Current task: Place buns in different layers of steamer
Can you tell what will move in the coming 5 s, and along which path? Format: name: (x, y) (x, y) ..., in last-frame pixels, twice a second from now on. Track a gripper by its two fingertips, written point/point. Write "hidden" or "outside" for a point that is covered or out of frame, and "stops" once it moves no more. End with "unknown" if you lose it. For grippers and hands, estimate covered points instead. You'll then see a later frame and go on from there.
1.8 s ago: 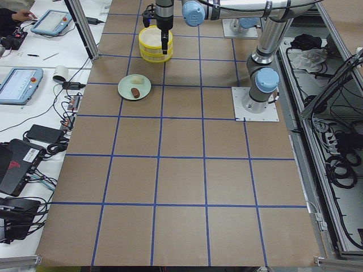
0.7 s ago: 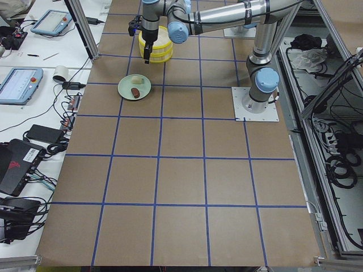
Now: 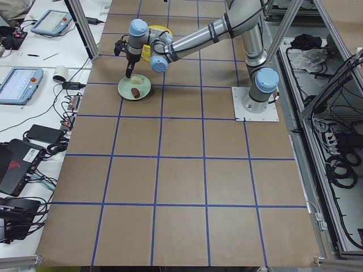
pale cream bun: (137, 80) (137, 80) (137, 80) (137, 80) (137, 80) (138, 79) (138, 73) (141, 66) (145, 56) (148, 50) (150, 49)
yellow steamer layer: (155, 40) (155, 40) (155, 40) (155, 40) (155, 40) (155, 40) (155, 40) (156, 35) (157, 21) (158, 12) (159, 11)
robot's left gripper: (128, 78)/(132, 67) (128, 83)/(132, 71) (129, 84)/(133, 73) (130, 84)/(133, 75) (131, 84)/(134, 77) (132, 81)/(133, 79) (133, 76)/(134, 75) (137, 68)/(137, 67) (139, 60)/(140, 59) (144, 48)/(144, 47) (148, 42)/(148, 40)
robot's right gripper: (165, 3)/outside (165, 3)/outside (165, 4)/outside (158, 10)/(160, 3) (153, 26)/(156, 19) (154, 32)/(157, 27) (156, 33)/(157, 31) (157, 29)/(158, 28) (158, 15)/(158, 14) (159, 4)/(159, 3) (160, 3)/(160, 3)

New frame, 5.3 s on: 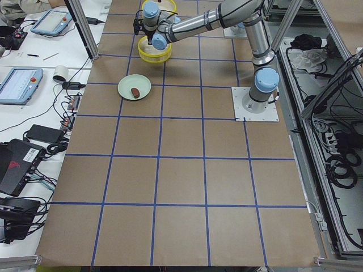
brown bun: (135, 92) (135, 92) (135, 92) (135, 92) (135, 92) (135, 92) (135, 92) (135, 92) (135, 92) (134, 90) (134, 83)
yellow steamer layer: (159, 10) (159, 11) (159, 11) (159, 12) (159, 12) (156, 19) (152, 27) (153, 34) (154, 38) stops
robot's left gripper: (150, 44)/(150, 42) (150, 46)/(150, 37) (141, 55)/(143, 44) (132, 70)/(137, 60) (132, 84)/(142, 77) (133, 91)/(144, 84) (128, 92)/(139, 85) (129, 95)/(139, 89) (132, 94)/(137, 91) (131, 90)/(133, 88) (132, 82)/(133, 81)
robot's right gripper: (160, 4)/(160, 3) (160, 4)/(160, 3) (160, 4)/(160, 3) (160, 4)/(160, 3) (160, 4)/(160, 3) (159, 5)/(159, 4) (155, 16)/(155, 16) (156, 27)/(156, 26) (157, 29)/(158, 29) stops

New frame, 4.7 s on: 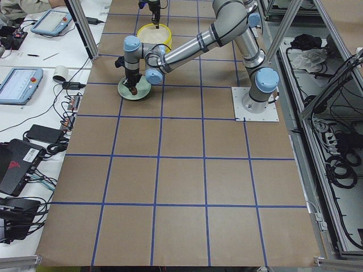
brown bun: (133, 90) (135, 79) (136, 69) (138, 59) (144, 50) (150, 42) (153, 39) (151, 44) stops
robot's left gripper: (131, 88)/(133, 87) (132, 79)/(133, 78) (133, 68)/(134, 67) (137, 57)/(137, 55) (145, 45)/(144, 43) (153, 39)/(153, 38) (154, 40)/(152, 36) (155, 42)/(148, 29) (148, 49)/(146, 37) (149, 57)/(150, 46) (161, 52)/(162, 41)
robot's right gripper: (158, 31)/(159, 30) (158, 30)/(158, 30) (157, 30)/(157, 29) (157, 31)/(158, 30) (157, 31)/(158, 30) (157, 31)/(158, 30) (155, 29)/(157, 25) (155, 12)/(157, 7) (159, 1)/outside stops

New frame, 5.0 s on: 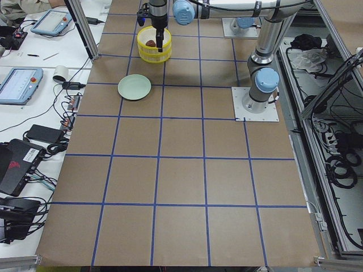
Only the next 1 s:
robot's left gripper: (162, 52)/(163, 40) (167, 51)/(168, 40) (170, 52)/(170, 41)

